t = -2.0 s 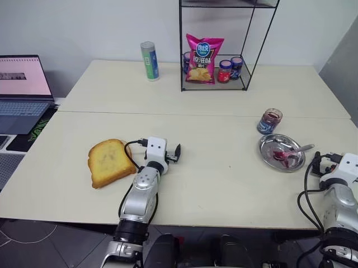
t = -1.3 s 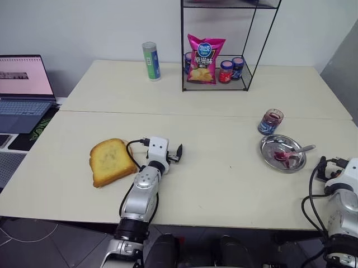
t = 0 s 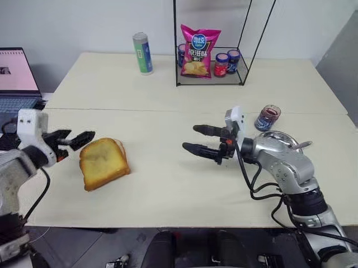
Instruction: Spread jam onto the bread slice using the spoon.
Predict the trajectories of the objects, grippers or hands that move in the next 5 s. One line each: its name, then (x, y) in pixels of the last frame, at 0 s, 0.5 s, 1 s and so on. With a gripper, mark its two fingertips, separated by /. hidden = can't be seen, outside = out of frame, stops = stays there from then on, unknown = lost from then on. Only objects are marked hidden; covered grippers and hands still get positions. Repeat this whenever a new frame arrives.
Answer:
toasted yellow bread slice: (103, 162) (103, 162) (103, 162) (103, 162) (103, 162) (103, 162) (103, 162) (102, 162) (99, 156) (148, 127) (187, 139)
left gripper: (95, 132)/(72, 131) (98, 157)/(80, 161) (95, 162)/(81, 166) (88, 160)/(80, 167) (88, 159)/(80, 165) (89, 157)/(81, 163) (92, 156)/(85, 162) (89, 159)/(86, 164) (84, 152)/(82, 157) (135, 119)/(133, 124) (177, 132)/(175, 136)
right gripper: (182, 145)/(193, 127) (166, 160)/(174, 139) (165, 161)/(173, 140) (165, 159)/(173, 140) (165, 159)/(173, 140) (164, 160)/(173, 140) (164, 160)/(173, 141) (166, 159)/(175, 140) (168, 157)/(178, 138) (194, 138)/(204, 121) (208, 140)/(218, 124)

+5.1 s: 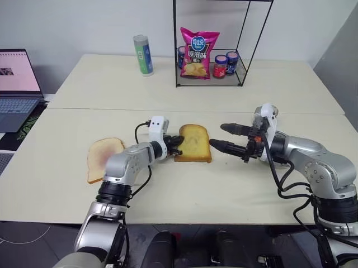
metal spoon: hidden hidden hidden hidden hidden (287, 148) (287, 147) (289, 144) (290, 131) (282, 93) (274, 98)
left gripper: (184, 137)/(182, 141) (189, 141)/(181, 139) (186, 143)/(171, 134) (192, 144)/(179, 129) (215, 149)/(205, 127) (234, 154)/(226, 126) (232, 154)/(225, 127) (233, 155)/(226, 127) (234, 147)/(225, 121) (233, 118)/(216, 98) (234, 118)/(217, 98)
right gripper: (209, 141)/(220, 126) (211, 141)/(224, 127) (218, 137)/(232, 124) (242, 134)/(252, 123) (269, 135)/(273, 127) (290, 135)/(289, 129) (294, 136)/(293, 130) (299, 134)/(299, 129) (302, 119)/(302, 114) (294, 76)/(295, 70) (280, 81)/(281, 76)

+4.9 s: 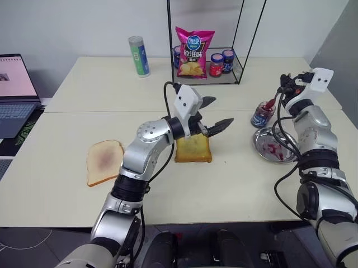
metal spoon: (276, 97) (268, 104) (267, 104) (276, 103) (283, 87) (254, 84) (202, 105) (192, 124) (186, 135) (197, 114) (191, 134)
left gripper: (234, 118)/(216, 98) (234, 119)/(217, 99) (234, 119)/(216, 99) (233, 119)/(216, 99) (229, 115)/(212, 95) (203, 127)/(185, 107) (174, 151)/(155, 135) (173, 154)/(153, 139) stops
right gripper: (282, 80)/(284, 75) (271, 88)/(272, 83) (272, 89)/(274, 85) (286, 94)/(288, 88) (298, 78)/(300, 73) (265, 72)/(266, 66) (201, 88)/(201, 83) (181, 113)/(184, 108) (170, 128)/(173, 124) (190, 97)/(194, 94) (190, 118)/(192, 115)

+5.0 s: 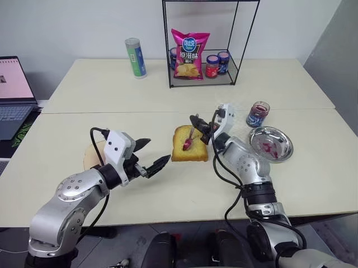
metal spoon: (191, 134) (205, 114) (187, 133) (201, 121) (193, 123) (212, 128) (249, 121) (286, 115) (289, 131) (279, 137) (276, 138)
left gripper: (171, 155)/(151, 140) (171, 152)/(150, 136) (170, 152)/(150, 136) (171, 151)/(151, 135) (172, 152)/(152, 135) (183, 151)/(167, 132) (202, 150)/(189, 127) (220, 148)/(212, 122) (227, 149)/(221, 123) (229, 147)/(222, 121) (218, 135)/(209, 111)
right gripper: (190, 118)/(192, 115) (202, 99)/(205, 97) (187, 116)/(189, 113) (201, 106)/(204, 103) (193, 107)/(196, 103) (213, 111)/(216, 108) (255, 105)/(257, 101) (296, 99)/(299, 95) (299, 120)/(302, 115) (295, 123)/(299, 117) (305, 108)/(322, 115)

